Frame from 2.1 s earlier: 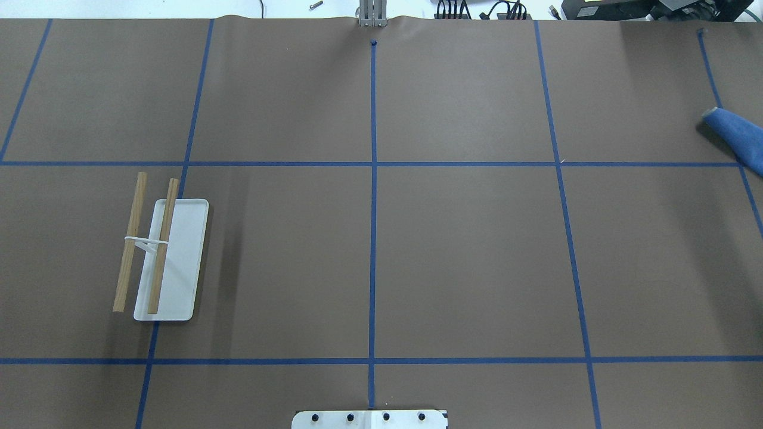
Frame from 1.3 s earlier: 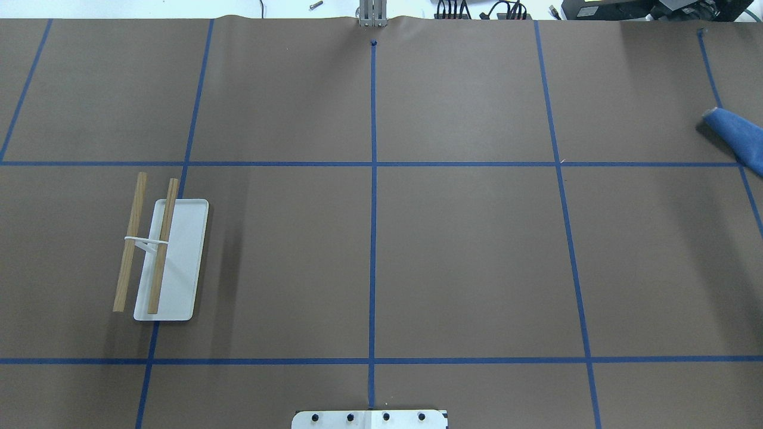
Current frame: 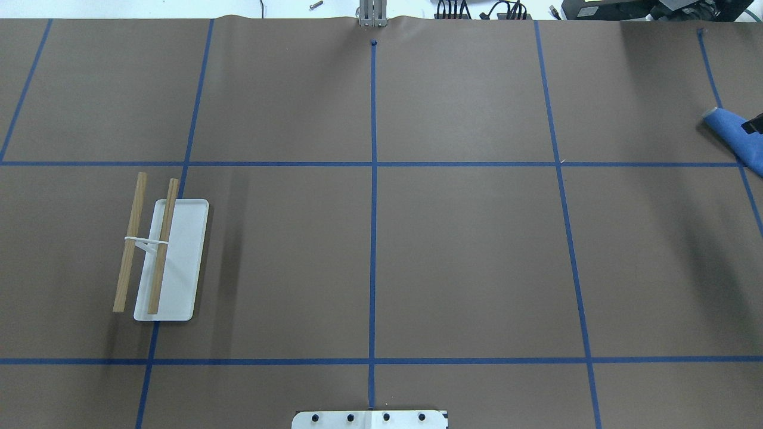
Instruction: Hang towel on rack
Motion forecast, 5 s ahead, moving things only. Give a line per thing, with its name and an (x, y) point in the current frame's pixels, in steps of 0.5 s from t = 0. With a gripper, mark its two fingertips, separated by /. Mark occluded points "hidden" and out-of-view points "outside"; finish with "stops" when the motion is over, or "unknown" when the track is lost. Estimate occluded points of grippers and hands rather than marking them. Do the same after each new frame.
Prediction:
blue and grey towel: (739, 139) (739, 139) (739, 139) (739, 139) (739, 139) (739, 139) (740, 139) (742, 135) (748, 125) (738, 105) (686, 84)
robot's right gripper: (728, 131)/outside (712, 145)/(747, 117) (704, 133)/(737, 106) (698, 129)/(727, 104) (703, 134)/(730, 110) (709, 135)/(733, 113) (716, 133)/(733, 117) (731, 119)/(734, 117) outside outside (704, 38)/(705, 37)

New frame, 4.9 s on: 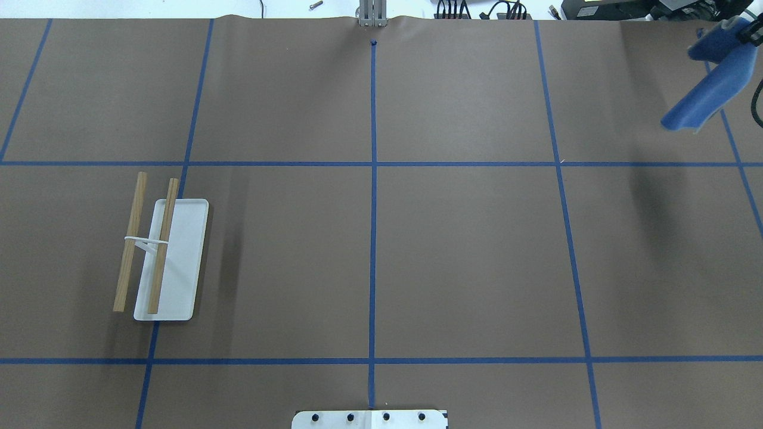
blue and grey towel: (713, 81) (612, 91) (512, 102) (433, 124) (377, 144) (341, 175) (326, 187) (323, 180) (322, 174) stops
robot's left gripper: outside outside outside/(8, 63) (122, 107)/(155, 73) (210, 130)/(244, 87) (242, 134)/(275, 85) (251, 134)/(281, 85) (256, 142)/(286, 92) (269, 154)/(297, 105) (286, 151)/(305, 115) (298, 134)/(298, 133)
robot's right gripper: (737, 39)/(739, 38) (618, 42)/(619, 41) (523, 65)/(524, 64) (436, 86)/(437, 85) (358, 112)/(358, 110) (317, 146)/(318, 144) (311, 152)/(311, 150) (310, 140)/(311, 139) (311, 134)/(312, 133) stops

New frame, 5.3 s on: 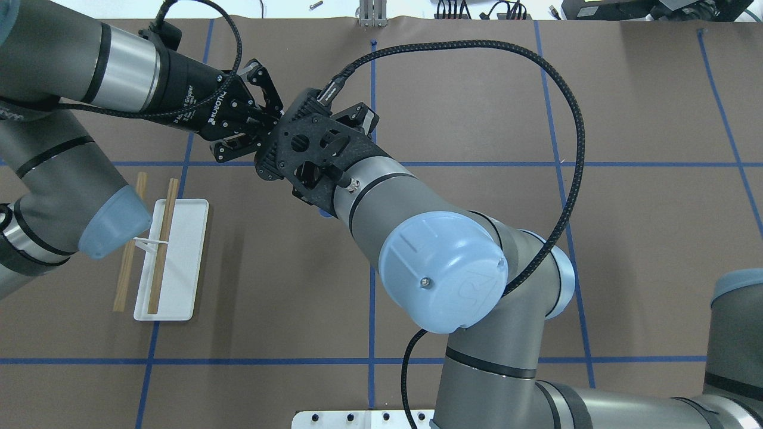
blue and grey towel: (324, 170) (308, 170) (292, 170) (275, 170) (240, 177) (185, 195) (157, 207) (146, 205) (158, 204) (167, 204) (167, 204)
robot's left gripper: (298, 134)/(299, 133) (295, 131)/(296, 130) (281, 118)/(281, 117) (256, 124)/(257, 123) (205, 137)/(206, 136) (156, 159)/(157, 159) (113, 185)/(114, 185) (92, 191)/(94, 190) (75, 196)/(93, 188) (13, 181)/(50, 177) outside
robot's right gripper: (310, 133)/(311, 131) (299, 157)/(328, 135) (327, 158)/(380, 127) (425, 106)/(475, 89) (506, 71)/(555, 65) (578, 78)/(624, 69) (607, 88)/(652, 75) (623, 82)/(669, 70) (693, 79)/(737, 63) outside outside

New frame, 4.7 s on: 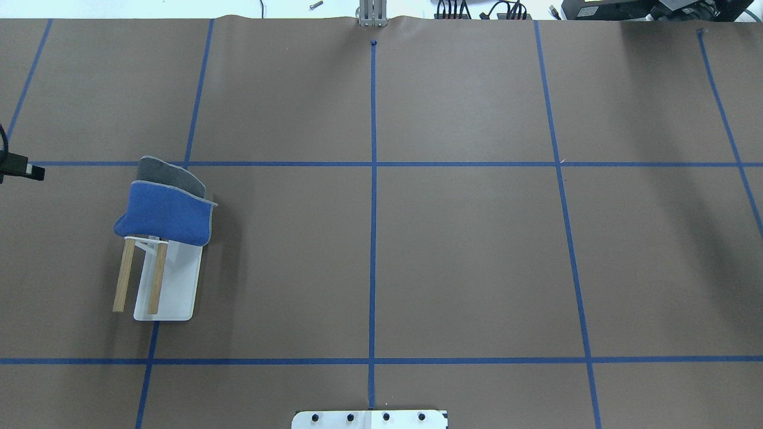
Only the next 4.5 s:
robot's left gripper: outside/(6, 171) outside outside outside outside outside stops

